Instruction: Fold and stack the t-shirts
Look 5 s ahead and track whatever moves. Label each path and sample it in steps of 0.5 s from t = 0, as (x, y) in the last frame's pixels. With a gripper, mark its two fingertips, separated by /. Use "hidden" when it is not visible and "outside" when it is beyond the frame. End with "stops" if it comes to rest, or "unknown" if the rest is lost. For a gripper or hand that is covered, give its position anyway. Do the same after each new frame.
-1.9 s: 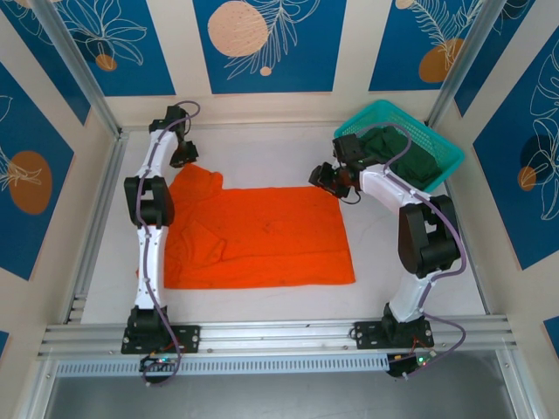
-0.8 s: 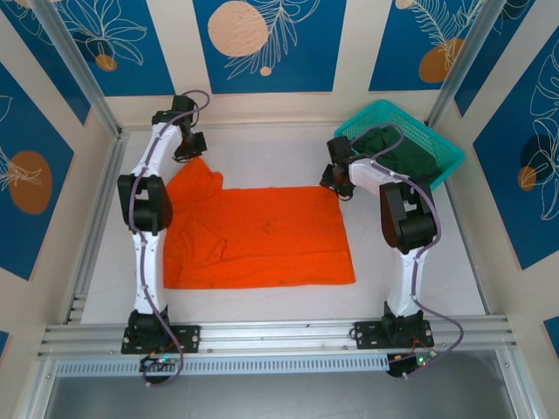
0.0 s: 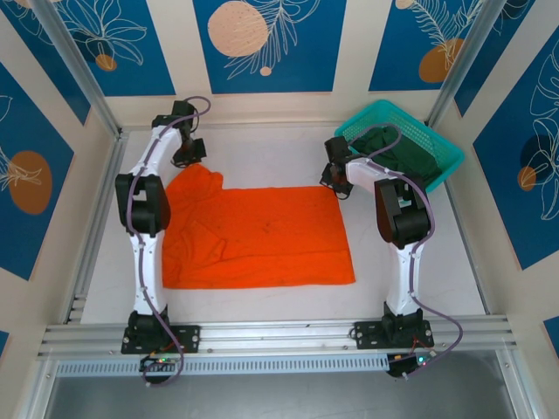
orange t-shirt: (247, 234) (247, 235) (248, 239) (248, 243) (248, 246) (247, 249) (247, 251) (247, 250) (248, 249) (249, 249) (250, 244)
robot's left gripper: (197, 162)/(197, 162) (194, 166)/(194, 166) (186, 181)/(186, 181) (174, 205)/(174, 205) (165, 226)/(165, 226) (148, 241)/(158, 235) (158, 232)/(168, 225) (170, 224)/(177, 220) (153, 215)/(161, 210) (163, 208)/(178, 200) (184, 250)/(200, 242)
robot's right gripper: (333, 183)/(335, 185) (332, 185)/(333, 185) (335, 184)/(335, 185) (341, 197)/(342, 197) (344, 210)/(344, 210) (345, 223)/(350, 225) (344, 218)/(352, 223) (319, 211)/(324, 214) (323, 209)/(329, 213) (320, 206)/(331, 213) (307, 235)/(320, 240)

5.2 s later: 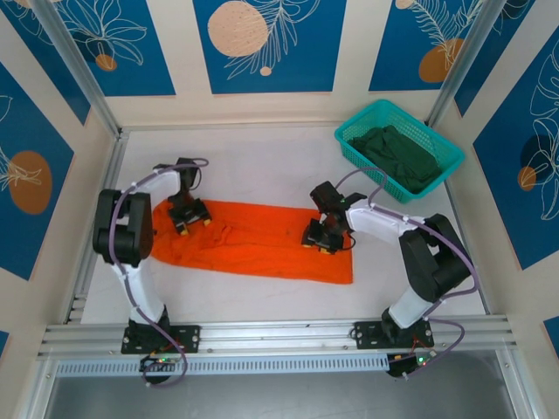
orange t-shirt: (251, 240) (262, 229) (273, 217) (279, 209) (262, 217) (245, 224) (245, 225) (246, 225) (248, 220) stops
robot's left gripper: (189, 233)/(205, 226) (235, 172)/(255, 168) (242, 148)/(269, 145) (188, 156)/(222, 146) (164, 240)/(199, 226) (163, 233)/(193, 216) (201, 189)/(212, 183) (220, 159)/(224, 155) (218, 147)/(222, 142) (206, 130)/(223, 110) (216, 204)/(239, 196)
robot's right gripper: (308, 244)/(320, 249) (311, 255)/(325, 260) (316, 268)/(329, 273) (294, 277)/(305, 282) (222, 300)/(234, 303) (210, 271)/(226, 275) (264, 187)/(269, 190) (259, 163)/(260, 163) (264, 152)/(266, 155) (262, 140)/(269, 147) (282, 199)/(293, 206)

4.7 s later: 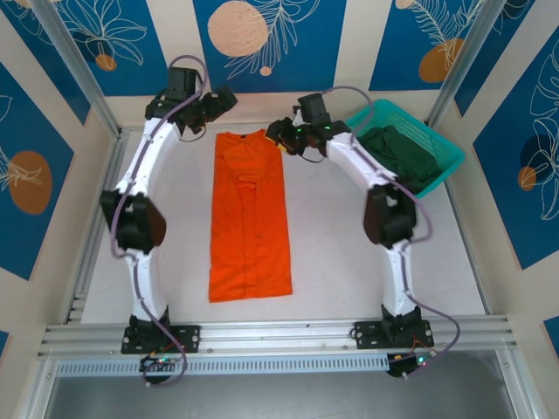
orange t-shirt: (250, 217) (250, 217) (250, 217) (250, 217) (250, 217) (250, 217) (250, 217) (250, 208) (249, 188) stops
robot's left gripper: (210, 121)/(233, 103) (206, 275)/(222, 269) (204, 310)/(216, 301) (203, 301)/(212, 295) (208, 299)/(212, 296) (212, 297)/(212, 297) (209, 291)/(209, 291) (217, 264)/(217, 264) (209, 208)/(209, 208) (214, 194)/(214, 194) (201, 186)/(216, 175)
robot's right gripper: (267, 136)/(276, 144) (292, 272)/(304, 276) (292, 294)/(305, 297) (286, 285)/(296, 288) (286, 286)/(293, 287) (289, 286)/(290, 287) (292, 286)/(292, 286) (291, 260)/(291, 260) (286, 198)/(286, 199) (283, 186)/(283, 187) (281, 174)/(290, 184)

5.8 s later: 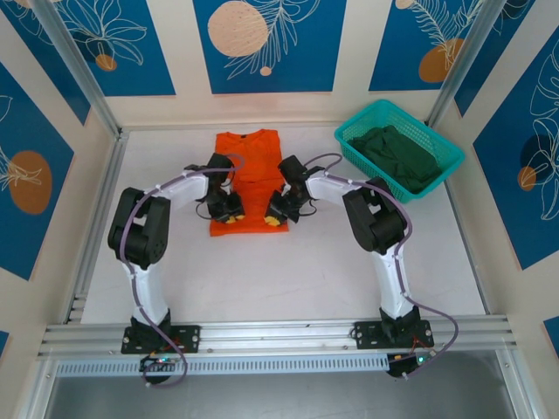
orange t-shirt: (249, 183) (249, 210) (249, 231) (250, 231) (253, 230) (254, 230) (255, 231) stops
robot's left gripper: (236, 220)/(241, 218) (236, 260)/(243, 259) (228, 254)/(239, 251) (224, 236)/(224, 236) (213, 228)/(222, 225) (251, 278)/(251, 278) (231, 294)/(235, 293) (200, 296)/(211, 293) (213, 298)/(222, 294) (220, 296)/(224, 294) (220, 296)/(225, 294)
robot's right gripper: (267, 221)/(268, 223) (278, 259)/(279, 259) (286, 259)/(290, 260) (280, 235)/(284, 237) (283, 234)/(290, 239) (272, 282)/(276, 283) (277, 288)/(281, 289) (282, 286)/(289, 288) (299, 275)/(309, 280) (302, 282)/(311, 286) (303, 285)/(309, 288)

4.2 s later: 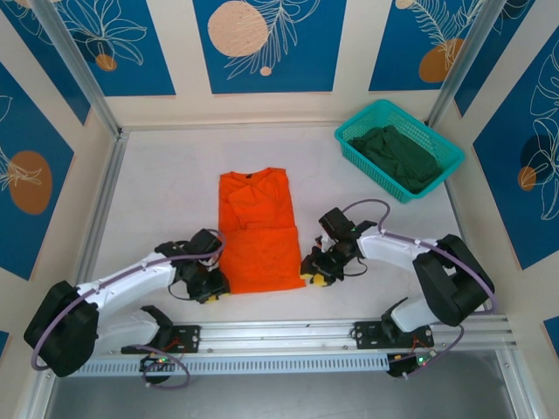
orange t-shirt: (259, 232) (259, 232) (259, 232) (259, 234) (262, 244) (263, 240) (261, 228) (259, 216) (244, 210) (233, 209) (233, 209)
robot's left gripper: (217, 298)/(226, 294) (218, 296)/(225, 293) (219, 296)/(226, 293) (223, 291)/(223, 291) (221, 296)/(221, 296) (220, 300)/(220, 300) (223, 235)/(223, 235) (219, 192)/(226, 186) (204, 186)/(223, 170) (190, 187)/(211, 169) (187, 191)/(208, 172)
robot's right gripper: (302, 277)/(311, 281) (301, 285)/(309, 288) (301, 282)/(308, 285) (303, 282)/(304, 282) (304, 297)/(305, 297) (305, 297)/(306, 297) (298, 239)/(299, 239) (291, 184)/(296, 188) (293, 182)/(303, 191) (270, 200)/(279, 207) (251, 207)/(259, 211)

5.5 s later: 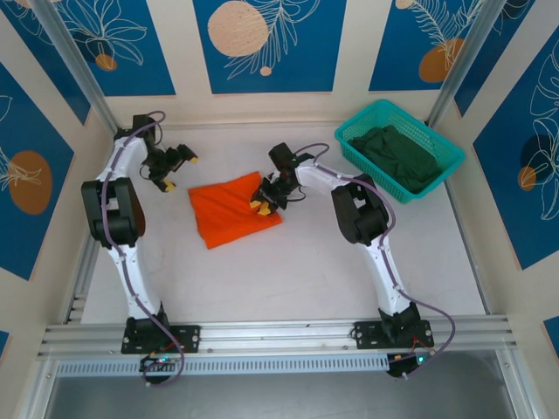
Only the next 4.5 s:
orange t-shirt: (232, 209) (232, 209) (248, 230) (264, 240) (264, 241) (265, 243) (266, 243) (267, 242) (273, 239) (273, 239)
robot's left gripper: (176, 185)/(195, 164) (210, 191)/(218, 185) (229, 258)/(238, 254) (229, 248)/(237, 244) (231, 263)/(238, 260) (230, 264)/(238, 260) (244, 211)/(250, 209) (241, 208)/(245, 206) (234, 205)/(246, 199) (230, 206)/(250, 199)
robot's right gripper: (252, 208)/(258, 212) (252, 208)/(258, 212) (268, 241)/(274, 244) (268, 248)/(276, 251) (272, 270)/(278, 271) (296, 272)/(302, 274) (295, 224)/(300, 227) (296, 216)/(300, 219) (300, 209)/(307, 215) (317, 197)/(327, 205)

